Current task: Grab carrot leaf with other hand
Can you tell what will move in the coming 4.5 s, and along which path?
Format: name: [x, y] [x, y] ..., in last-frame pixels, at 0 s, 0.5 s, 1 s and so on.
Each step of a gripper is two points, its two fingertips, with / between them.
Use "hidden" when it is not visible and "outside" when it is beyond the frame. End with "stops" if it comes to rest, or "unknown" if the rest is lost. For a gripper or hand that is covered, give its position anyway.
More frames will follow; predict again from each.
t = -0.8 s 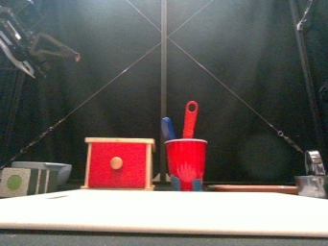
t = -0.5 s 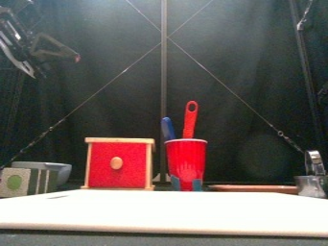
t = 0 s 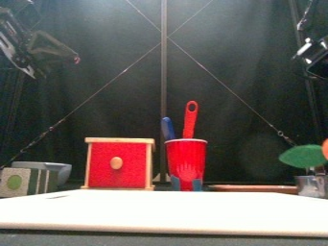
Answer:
orange toy carrot with green leaf: [325, 154] [261, 127] [218, 111] [192, 101] [179, 100] [175, 104] [175, 106] stops
left gripper: [78, 58]/[77, 62] [79, 55]/[86, 73] [88, 46]/[101, 71] [107, 47]/[120, 71] [127, 65]/[136, 85] [141, 84]/[145, 100] [142, 87]/[145, 102] [142, 88]/[143, 103] [143, 95]/[143, 104] [143, 101]/[142, 105]
right gripper: outside [244, 114]/[255, 131] [230, 109]/[239, 126] [203, 101]/[211, 119] [189, 99]/[197, 119] [185, 103]/[194, 122] [185, 105]/[194, 124] [184, 106]/[193, 125] [184, 104]/[192, 124] [183, 103]/[191, 123]

